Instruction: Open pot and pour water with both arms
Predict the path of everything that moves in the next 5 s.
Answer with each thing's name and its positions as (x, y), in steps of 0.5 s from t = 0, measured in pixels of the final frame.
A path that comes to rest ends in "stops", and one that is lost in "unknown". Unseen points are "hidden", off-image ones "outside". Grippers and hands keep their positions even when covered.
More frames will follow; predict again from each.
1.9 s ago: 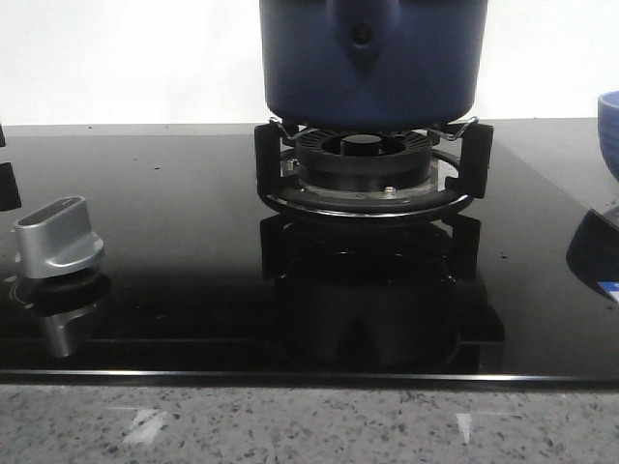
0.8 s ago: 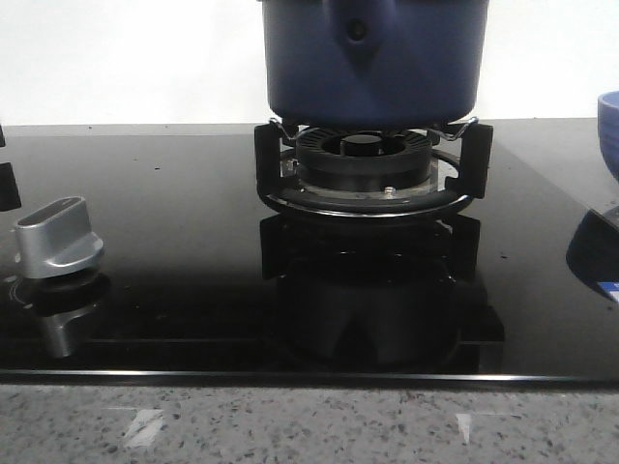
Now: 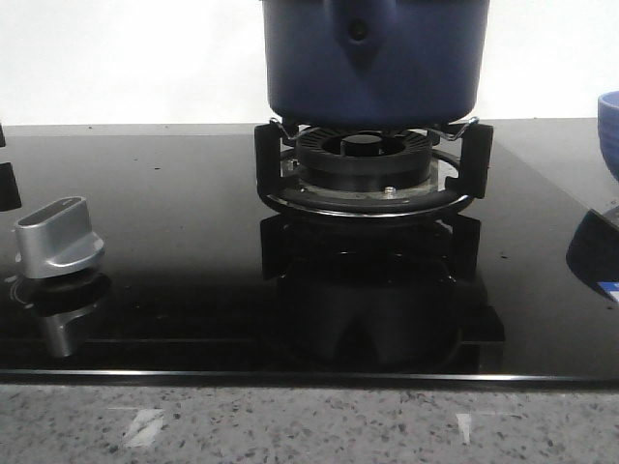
light blue bowl: (611, 135) (611, 135) (611, 135) (611, 135) (611, 135) (611, 135) (611, 135) (611, 135) (610, 135) (603, 119) (600, 36)

